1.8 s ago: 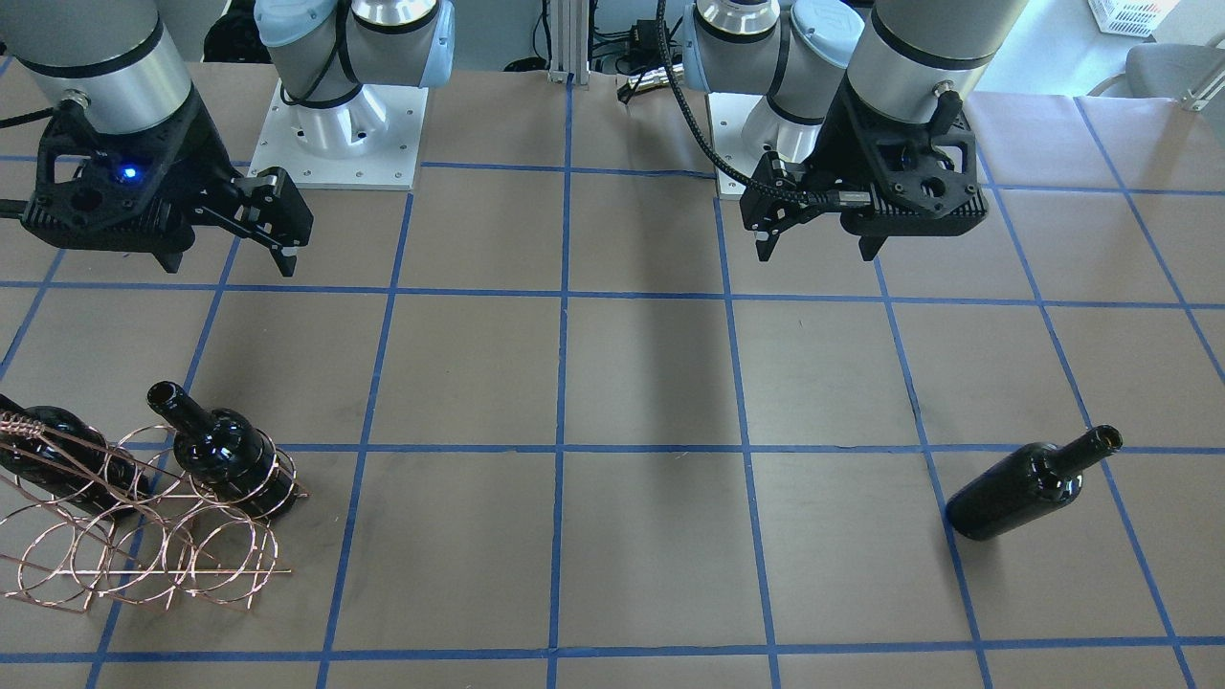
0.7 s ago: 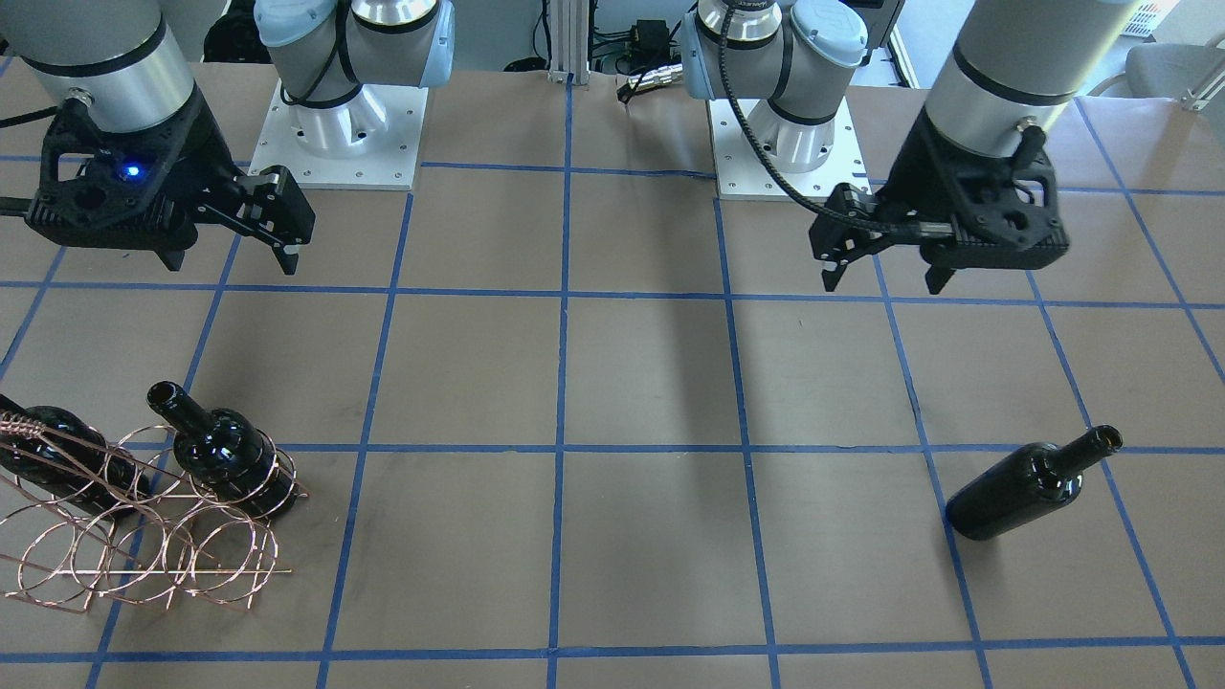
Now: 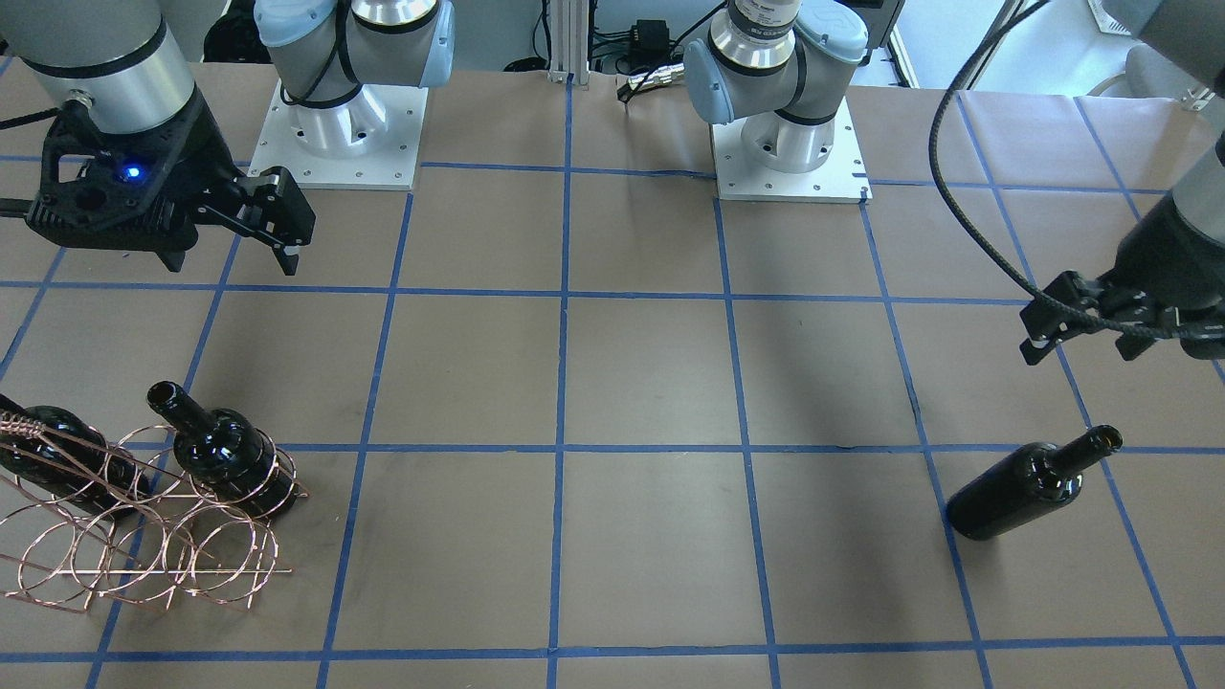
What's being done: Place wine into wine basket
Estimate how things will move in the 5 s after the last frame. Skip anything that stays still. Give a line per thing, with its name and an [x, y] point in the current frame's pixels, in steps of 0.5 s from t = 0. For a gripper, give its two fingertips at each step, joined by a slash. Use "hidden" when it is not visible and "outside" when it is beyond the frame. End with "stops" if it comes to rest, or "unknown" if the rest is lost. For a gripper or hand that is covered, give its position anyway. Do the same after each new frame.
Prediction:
dark wine bottle: [1026, 486] [1026, 486] [1026, 486] [1026, 486] [1026, 486] [1022, 486] [1005, 486] [902, 455] [779, 391] [656, 326] [620, 308]
robot's left gripper: [1116, 352]/[1027, 357] [1153, 411]/[1070, 415] [1135, 436]/[1055, 439] [1119, 442]/[1047, 443] [1104, 446]/[1052, 447] [1091, 448]/[1062, 448] [1077, 446]/[1048, 446] [938, 400]/[907, 403] [755, 303]/[728, 311] [653, 261]/[629, 271] [620, 254]/[597, 265]

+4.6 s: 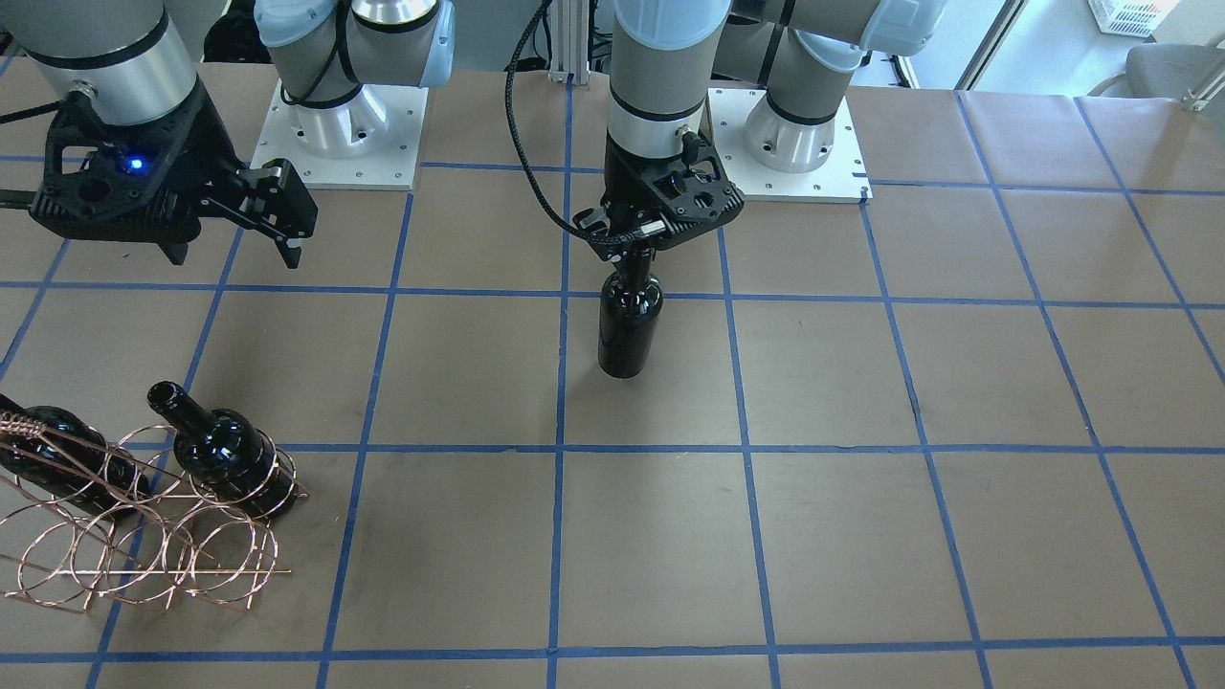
dark wine bottle: [630, 312] [617, 307] [604, 302] [592, 298] stops
robot's left gripper: [645, 258]/[621, 269] [618, 254]/[595, 265] [615, 254]/[593, 264] [606, 252]/[583, 262] [606, 251]/[581, 263] [634, 243]/[576, 268] [787, 248]/[713, 262] [982, 245]/[902, 246] [986, 240]/[906, 238] [996, 221]/[901, 215] [1008, 214]/[909, 208]
robot's right gripper: [293, 260]/[187, 256] [292, 260]/[186, 255] [292, 260]/[186, 255] [290, 261]/[185, 256] [290, 262]/[184, 257] [291, 261]/[186, 257] [286, 255]/[178, 252] [365, 245]/[262, 252] [502, 228]/[408, 239] [590, 200]/[503, 210] [610, 213]/[528, 221]

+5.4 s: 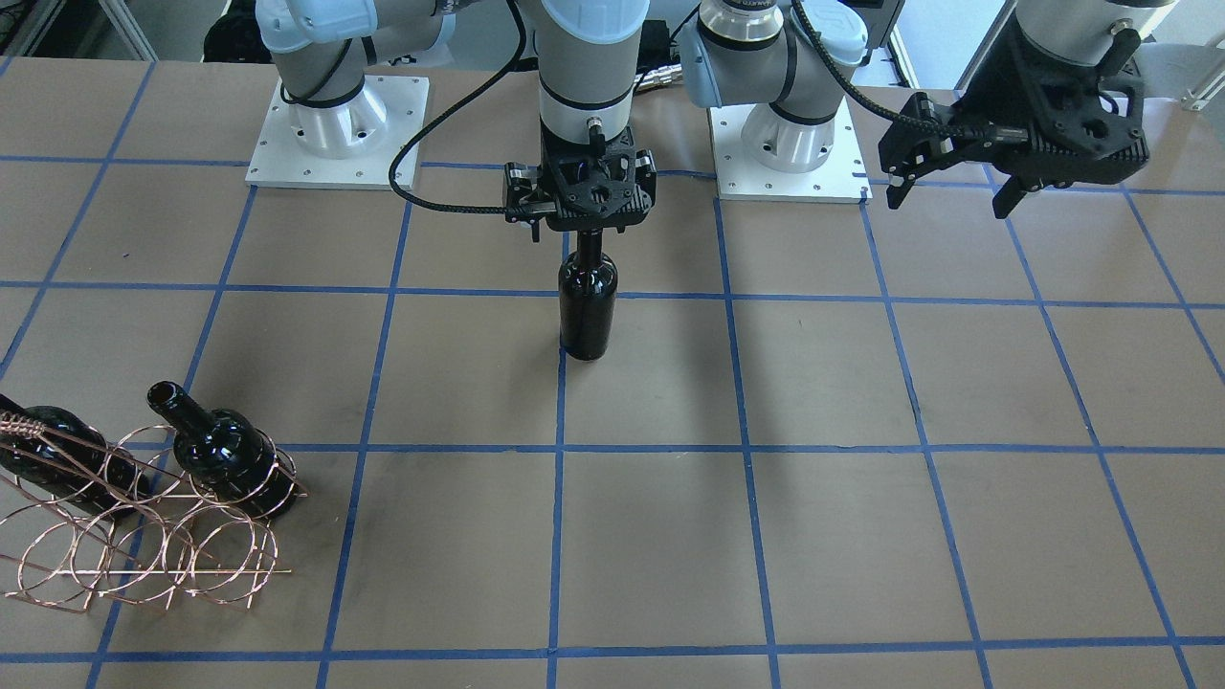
dark wine bottle: [588, 297] [588, 297] [588, 297] [588, 297] [588, 297] [586, 299] [580, 306] [533, 306] [389, 285] [246, 265] [159, 278]
robot's left gripper: [991, 212]/[894, 204] [985, 209]/[888, 200] [982, 211]/[885, 201] [982, 211]/[886, 202] [982, 210]/[885, 201] [981, 211]/[885, 201] [981, 210]/[885, 201] [982, 209]/[886, 199] [975, 210]/[880, 202] [905, 213]/[809, 212] [831, 224]/[734, 226]
robot's right gripper: [614, 227]/[537, 235] [624, 235]/[549, 244] [627, 239]/[558, 247] [626, 244]/[566, 251] [616, 245]/[572, 249] [609, 246]/[577, 249] [604, 249]/[578, 252] [564, 261]/[536, 266] [424, 240]/[392, 247] [244, 202]/[208, 210] [76, 182]/[37, 192]

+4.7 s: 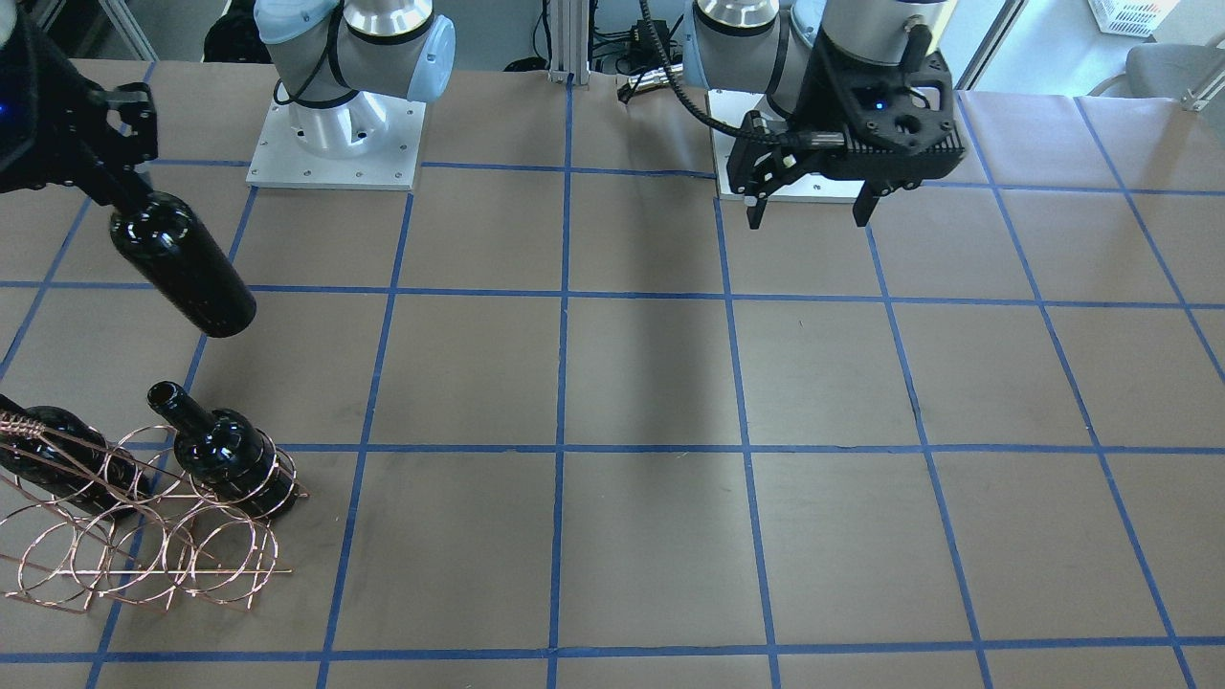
dark wine bottle: [174, 255] [144, 301] [113, 348] [83, 395] [85, 406] [89, 413] [93, 419] [98, 425] [107, 432] [115, 438] [121, 442]
robot's left gripper: [854, 220]/[758, 223] [850, 230]/[751, 227] [894, 233]/[795, 228] stops
robot's right gripper: [147, 185]/[109, 195] [40, 203]/outside [34, 276]/outside [40, 324]/outside [38, 344]/outside [50, 347]/[7, 359] [52, 353]/[11, 366] [62, 364]/[22, 378] [72, 378]/[34, 392] [81, 386]/[43, 401] [93, 391]/[57, 406]

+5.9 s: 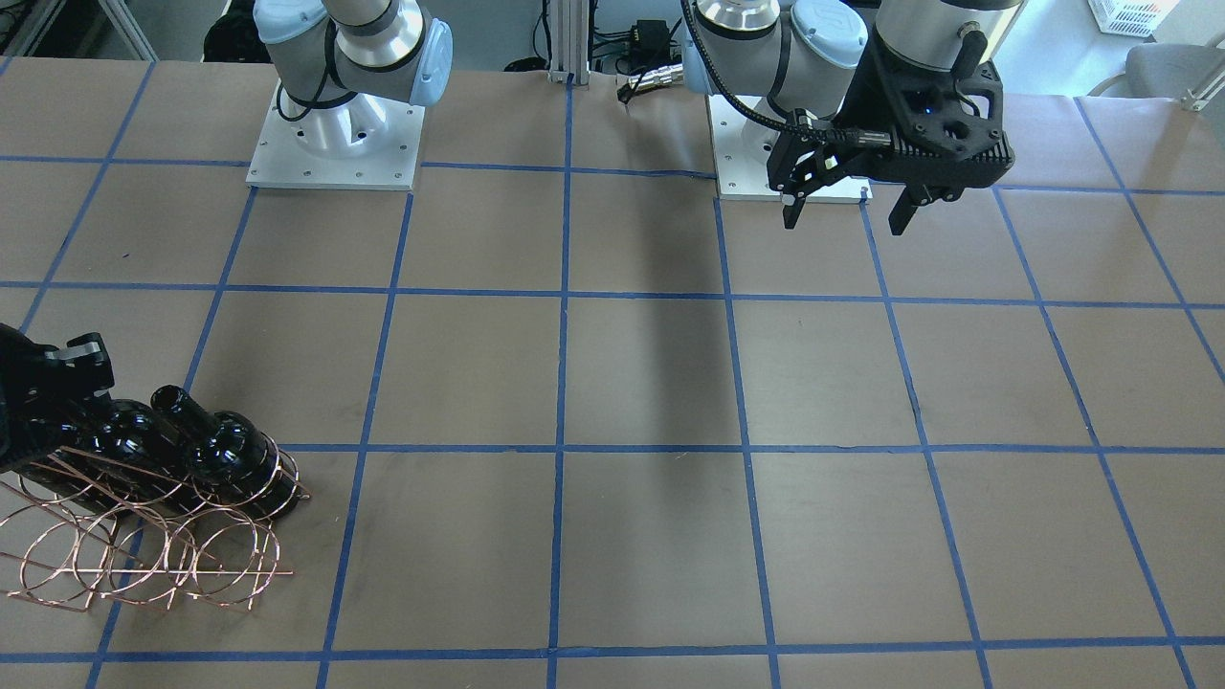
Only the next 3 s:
robot's right gripper: [102, 397]/[67, 411] [108, 397]/[74, 411] [107, 376]/[40, 403] [89, 323]/outside [142, 250]/[18, 259] [268, 243]/[154, 242] [314, 245]/[204, 246]

